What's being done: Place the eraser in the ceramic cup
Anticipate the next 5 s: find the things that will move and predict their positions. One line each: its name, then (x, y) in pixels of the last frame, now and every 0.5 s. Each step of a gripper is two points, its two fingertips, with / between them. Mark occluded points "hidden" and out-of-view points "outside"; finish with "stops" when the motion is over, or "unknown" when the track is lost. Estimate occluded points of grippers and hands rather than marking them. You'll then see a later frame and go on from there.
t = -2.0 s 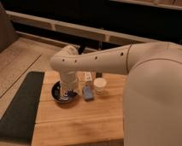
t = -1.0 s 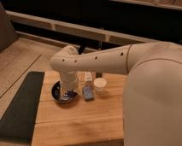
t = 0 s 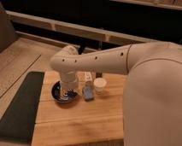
robot's right gripper: (64, 96)/(81, 94) (68, 81)/(84, 79) (70, 73)/(86, 71) (85, 69)/(100, 68) (96, 65)/(112, 66) (96, 66)/(111, 67) (100, 64)/(115, 65) (102, 65)/(116, 68) (103, 68)/(116, 70) (108, 67)/(121, 70) (105, 66)/(117, 69)

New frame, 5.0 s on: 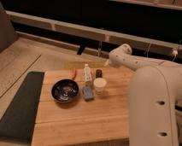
black eraser: (99, 74) (99, 74) (99, 74) (99, 74) (100, 73) (103, 69) (102, 64) (99, 62) (98, 65) (97, 67) (96, 66)
robot's right gripper: (105, 66)/(117, 69) (101, 70)/(113, 72) (96, 70)/(107, 71) (95, 72)/(105, 72) (99, 71)/(100, 71) (104, 66)/(105, 66) (101, 56)/(102, 56) (98, 54)/(99, 54) (95, 57)/(96, 57) (97, 61)/(98, 61) (95, 57)/(96, 57)

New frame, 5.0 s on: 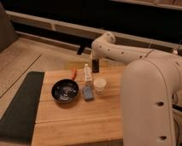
black eraser: (96, 66) (94, 62) (96, 66) (96, 70) (98, 73) (99, 74) (99, 75) stops
robot's right gripper: (95, 57)/(96, 57) (94, 54)/(95, 53) (95, 58)/(96, 58) (97, 62)/(98, 62) (98, 65)/(99, 65) (99, 66)/(100, 66) (98, 67)/(100, 67) (98, 67)/(99, 67) (99, 68)/(100, 68) stops

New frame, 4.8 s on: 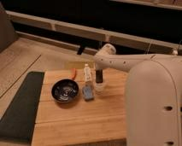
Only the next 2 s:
black eraser: (99, 76) (97, 76) (97, 77) (99, 79) (100, 80)

